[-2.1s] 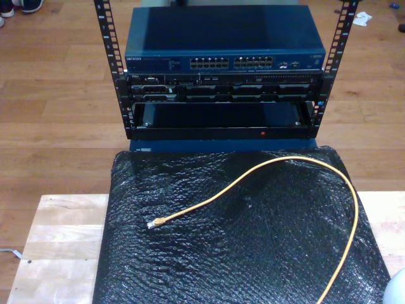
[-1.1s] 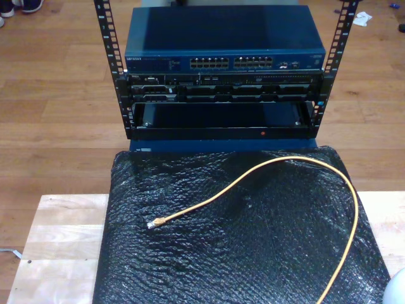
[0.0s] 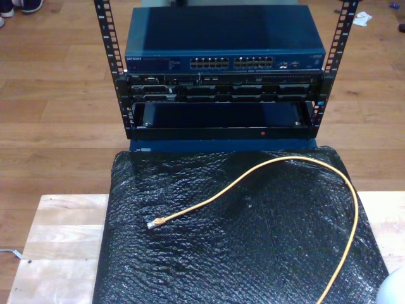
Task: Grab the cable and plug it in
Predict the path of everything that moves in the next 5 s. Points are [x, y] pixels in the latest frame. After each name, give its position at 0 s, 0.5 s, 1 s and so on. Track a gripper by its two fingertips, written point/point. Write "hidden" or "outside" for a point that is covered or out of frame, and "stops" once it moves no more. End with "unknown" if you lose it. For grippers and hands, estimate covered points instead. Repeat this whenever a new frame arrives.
left gripper: outside outside outside outside outside outside outside [48, 297]/[26, 303] [65, 289]/[44, 303] stops
right gripper: outside outside outside outside outside outside outside [378, 127]/[383, 167] [296, 114]/[304, 153] [245, 125]/[254, 163] [210, 152]/[222, 186]

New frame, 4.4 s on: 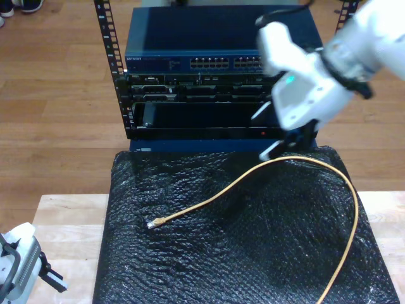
right gripper: [252, 119]/[261, 157] [213, 149]/[227, 185] [197, 161]/[206, 192] [180, 191]/[193, 221] [170, 208]/[184, 236] [166, 211]/[177, 235] [165, 211]/[172, 231] [165, 214]/[170, 228] [167, 218]/[170, 226] [167, 219]/[169, 225] [170, 209]/[171, 214]

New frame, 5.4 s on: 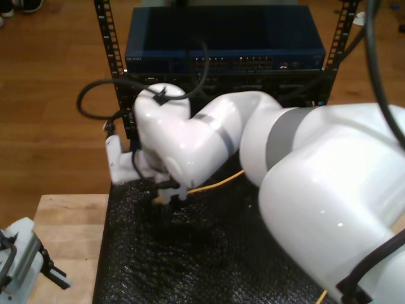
yellow ethernet cable: [311, 157] [324, 161] [342, 168] [354, 179] [357, 185] [356, 186] [355, 187] stops
left gripper: [68, 286]/[51, 303] [78, 260]/[64, 298] [105, 223]/[94, 271] [158, 183]/[152, 229] [194, 157]/[192, 200] [206, 138]/[204, 181] [210, 132]/[209, 173] [212, 134]/[211, 170] [217, 140]/[216, 168] [222, 146]/[220, 169] [223, 151]/[221, 169]
right gripper: [173, 194]/[175, 201] [191, 184]/[192, 191] [215, 172]/[215, 181] [236, 160]/[237, 171] [243, 155]/[245, 168] [240, 158]/[241, 172] [237, 161]/[237, 175] [235, 162]/[235, 176] [233, 163]/[233, 177] [233, 163]/[232, 177] [233, 159]/[234, 177]

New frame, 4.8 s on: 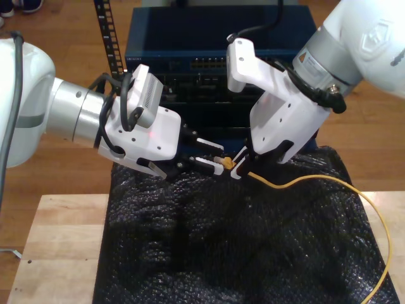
yellow ethernet cable: [354, 188] [354, 189] [355, 190] [355, 191] [347, 191] [337, 188] [329, 193] [322, 204] [317, 207] [312, 209] [308, 212]
left gripper: [223, 149]/[221, 169] [224, 153]/[222, 169] [226, 156]/[224, 169] [228, 163]/[227, 174] [214, 160]/[211, 169] [205, 143]/[202, 150] [199, 132]/[196, 138] [193, 129]/[191, 133] [190, 129]/[188, 132] [187, 130]/[185, 132] [184, 130]/[183, 132]
right gripper: [233, 163]/[233, 177] [232, 153]/[236, 178] [231, 142]/[239, 179] [237, 130]/[244, 174] [244, 99]/[252, 149] [248, 88]/[255, 144] [238, 86]/[245, 148] [218, 87]/[228, 154] [210, 94]/[218, 153] [204, 102]/[211, 149] [199, 111]/[204, 146]

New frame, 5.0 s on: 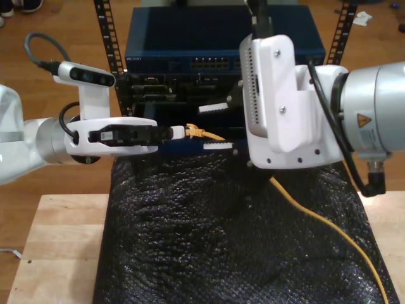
yellow ethernet cable: [308, 212] [307, 213] [306, 213] [306, 212] [308, 206] [308, 205] [309, 204] [308, 204] [310, 203] [317, 196] [325, 190]
left gripper: [184, 130]/[183, 132] [183, 132]/[182, 134] [182, 133]/[181, 135] [182, 134]/[180, 135] [183, 134]/[182, 136] [184, 135]/[182, 136] [184, 135]/[182, 136] [183, 136]/[175, 136] [187, 136]/[164, 134] [191, 134]/[160, 129] [189, 135]/[154, 130]
right gripper: [199, 111]/[204, 146] [194, 116]/[199, 149] [191, 119]/[196, 150] [189, 122]/[194, 150] [189, 123]/[192, 146] [188, 125]/[190, 145] [186, 127]/[189, 143] [185, 127]/[188, 142] [191, 121]/[193, 135] [206, 104]/[207, 118] [222, 89]/[221, 103]

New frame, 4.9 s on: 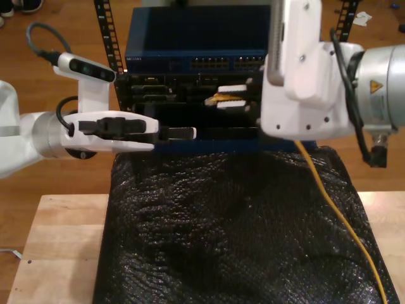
yellow ethernet cable: [323, 191] [332, 187] [342, 182] [341, 184] [341, 184] [341, 185] [339, 187] [339, 188] [339, 191] stops
left gripper: [195, 133]/[157, 126] [164, 144]/[140, 146] [134, 156]/[124, 166] [77, 179]/[67, 207] [11, 205]/[0, 237] outside outside outside outside outside outside
right gripper: [218, 91]/[218, 104] [237, 85]/[235, 97] [255, 79]/[252, 91] [254, 83]/[251, 95] [253, 84]/[250, 96] [253, 85]/[249, 97] [252, 89]/[249, 100] [251, 91]/[248, 103] [250, 95]/[247, 107] [252, 100]/[250, 112] [258, 107]/[254, 118]

